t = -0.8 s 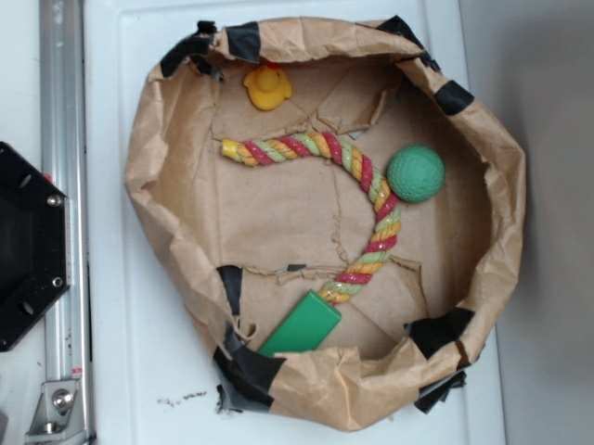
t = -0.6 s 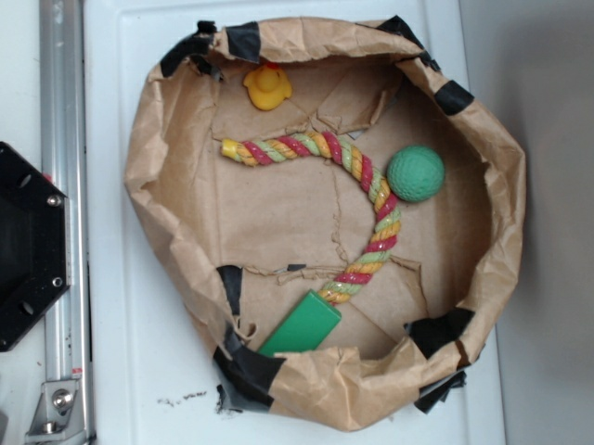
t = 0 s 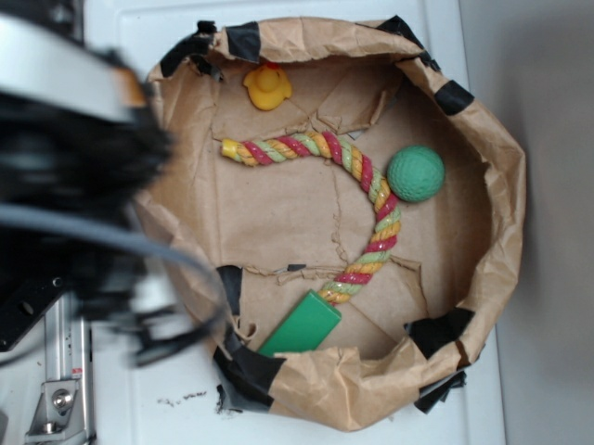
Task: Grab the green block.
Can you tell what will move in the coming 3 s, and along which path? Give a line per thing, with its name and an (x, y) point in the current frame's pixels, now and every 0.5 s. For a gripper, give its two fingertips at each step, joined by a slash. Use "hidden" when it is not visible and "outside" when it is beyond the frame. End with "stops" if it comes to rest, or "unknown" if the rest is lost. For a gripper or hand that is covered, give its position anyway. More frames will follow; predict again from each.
green block: (296, 334) (296, 334) (296, 334) (296, 334) hidden hidden (281, 180)
black robot gripper: (60, 144)/(104, 292) (183, 165)/(237, 308) (262, 197)/(323, 331) (269, 258)/(325, 360) (272, 312)/(299, 354) (271, 213)/(292, 264) (270, 153)/(289, 210)

